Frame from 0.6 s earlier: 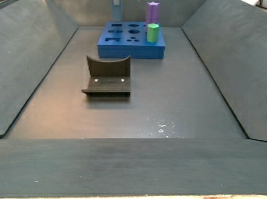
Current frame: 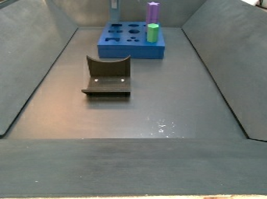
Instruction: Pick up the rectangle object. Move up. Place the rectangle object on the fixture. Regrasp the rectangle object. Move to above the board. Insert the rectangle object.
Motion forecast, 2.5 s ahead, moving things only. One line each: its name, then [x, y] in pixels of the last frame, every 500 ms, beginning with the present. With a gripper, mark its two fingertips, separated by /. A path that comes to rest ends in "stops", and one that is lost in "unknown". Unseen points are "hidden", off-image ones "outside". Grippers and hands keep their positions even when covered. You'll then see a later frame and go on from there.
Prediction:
light blue rectangular block: [115, 11] [116, 12] [117, 14] [117, 18] [116, 22] [116, 27]
gripper: [115, 3]/[114, 7] [116, 2]/[115, 5] [117, 7]/[117, 10] [118, 13]/[118, 16] [117, 18]/[116, 21] [116, 22]/[115, 26]

